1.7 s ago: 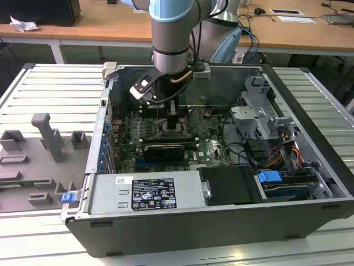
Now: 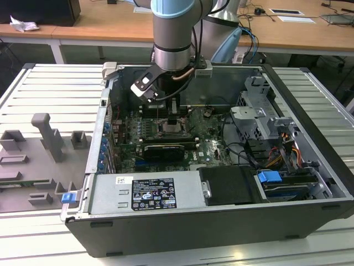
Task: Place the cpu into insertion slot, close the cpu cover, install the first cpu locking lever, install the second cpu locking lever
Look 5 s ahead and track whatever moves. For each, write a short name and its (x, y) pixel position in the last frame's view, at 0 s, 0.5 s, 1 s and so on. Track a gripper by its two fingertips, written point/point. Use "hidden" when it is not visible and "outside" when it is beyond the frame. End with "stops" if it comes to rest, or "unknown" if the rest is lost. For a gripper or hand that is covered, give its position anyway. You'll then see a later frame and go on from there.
gripper: (172, 126)/(172, 126) (173, 125)/(173, 125) (174, 124)/(174, 124) (174, 121)/(174, 121) (174, 120)/(174, 120) (175, 119)/(175, 119) (175, 115)/(175, 114) (176, 112)/(176, 112) (178, 112)/(178, 112) (180, 112)/(180, 112) (182, 112)/(182, 112)

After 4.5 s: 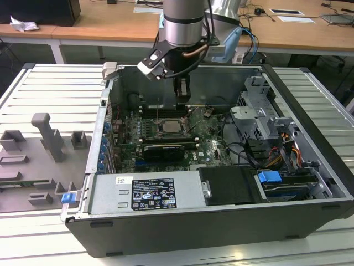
gripper: (180, 112)/(180, 112) (182, 112)/(182, 112) (185, 112)/(184, 112) (187, 112)/(187, 112) (190, 112)/(190, 112) (194, 112)/(194, 112) (197, 112)/(197, 112) (202, 112)/(202, 112) stops

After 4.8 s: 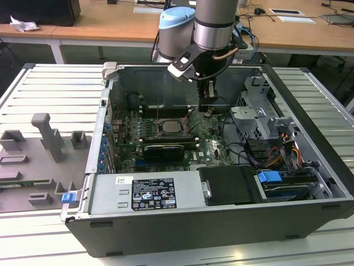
gripper: (203, 113)/(203, 113) (204, 114)/(204, 114) (207, 114)/(207, 114) (208, 115)/(208, 115) (206, 116)/(206, 116) (204, 117)/(204, 116) (204, 117)/(204, 116) (203, 117)/(203, 116) (201, 117)/(200, 117) (198, 117)/(198, 117) (194, 117)/(194, 117)

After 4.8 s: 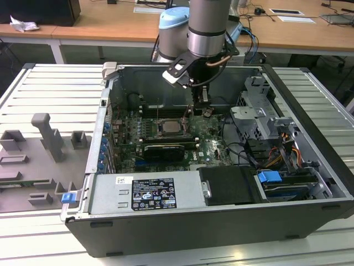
metal cpu socket cover: (185, 116) (179, 120) (174, 124) (172, 126) stops
thin metal locking lever: (158, 110) (159, 110) (160, 111) (161, 112) (163, 114) (164, 116) stops
gripper: (196, 117)/(196, 117) (192, 117)/(192, 117) (187, 117)/(187, 117) (183, 119)/(183, 119) (177, 120)/(177, 120) (176, 120)/(176, 120) (175, 120)/(174, 120) stops

